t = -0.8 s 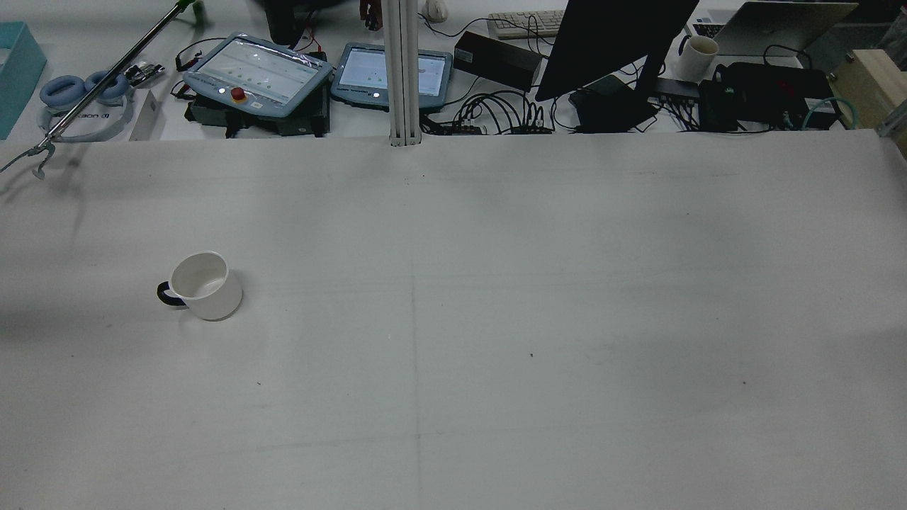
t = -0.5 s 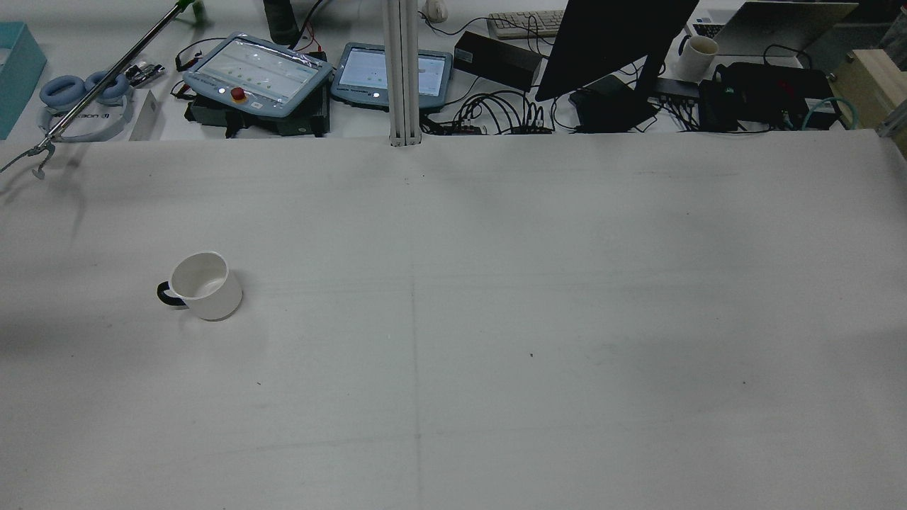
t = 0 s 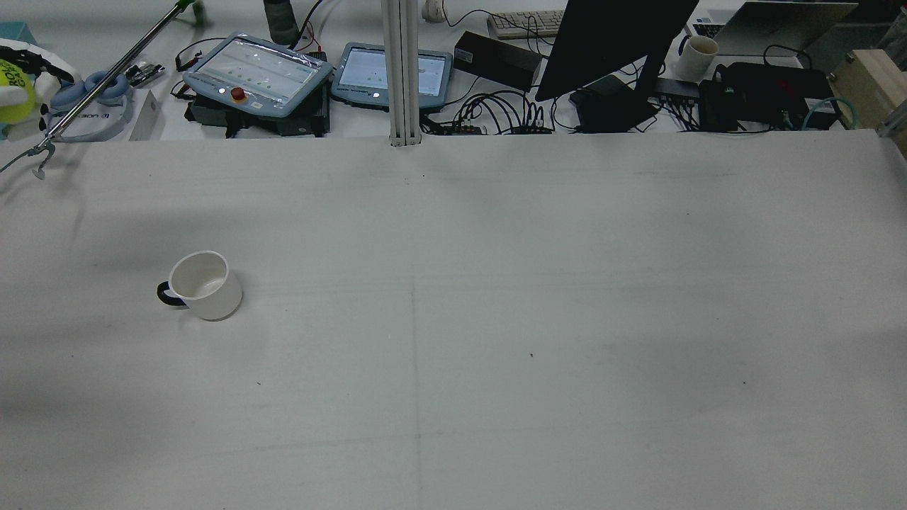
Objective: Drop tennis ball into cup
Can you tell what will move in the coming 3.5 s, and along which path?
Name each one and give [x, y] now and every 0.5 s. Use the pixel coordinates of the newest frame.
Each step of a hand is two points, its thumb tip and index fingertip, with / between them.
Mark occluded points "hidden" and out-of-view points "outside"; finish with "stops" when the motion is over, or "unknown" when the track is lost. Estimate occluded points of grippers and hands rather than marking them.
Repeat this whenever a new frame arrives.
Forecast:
yellow tennis ball: [3, 92] [88, 160] [131, 186] [161, 204] [185, 242] [198, 271] [202, 277] [205, 282]
robot hand: [27, 95]/[81, 82] [118, 167]/[167, 150] [160, 193]/[205, 175] [188, 209]/[230, 191] [156, 229]/[227, 157] [157, 232]/[228, 153] outside outside

